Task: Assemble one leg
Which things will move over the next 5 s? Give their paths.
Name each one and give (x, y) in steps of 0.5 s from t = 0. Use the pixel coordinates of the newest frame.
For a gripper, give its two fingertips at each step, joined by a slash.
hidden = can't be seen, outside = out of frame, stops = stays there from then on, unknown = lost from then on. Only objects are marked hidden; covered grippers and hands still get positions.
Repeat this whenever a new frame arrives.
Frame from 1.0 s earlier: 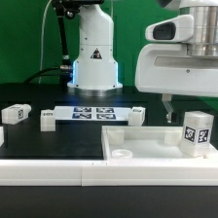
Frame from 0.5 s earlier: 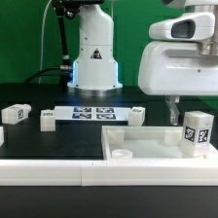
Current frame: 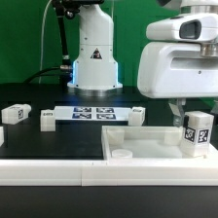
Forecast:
gripper: (182, 127)/(214, 125) (190, 127)/(206, 126) (188, 125)/(207, 127) (188, 126)/(206, 129) (188, 126)/(203, 130) (180, 124)/(216, 132) (178, 125)/outside (178, 128)/outside (185, 129)/(209, 128) (188, 128)/(207, 128) (188, 127)/(207, 130)

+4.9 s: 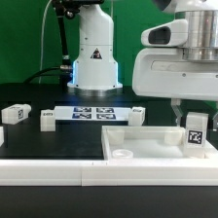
white table leg with tags: (196, 136) (196, 136) (196, 136) (196, 136) (196, 136) (196, 136) (194, 136) (193, 136) (192, 136) (183, 135) (178, 135)
white square tabletop: (153, 146) (153, 146) (153, 146) (153, 146) (153, 146) (153, 146) (152, 146) (150, 146) (151, 145) (146, 144) (143, 143)
gripper: (188, 128)/(207, 130) (189, 127)/(205, 131) (190, 127)/(204, 131) (179, 125)/(216, 132) (178, 127)/outside (179, 130)/outside (179, 131)/(209, 128) (186, 130)/(202, 129) (184, 129)/(203, 130) (176, 128)/(195, 131) (166, 126)/(192, 132)

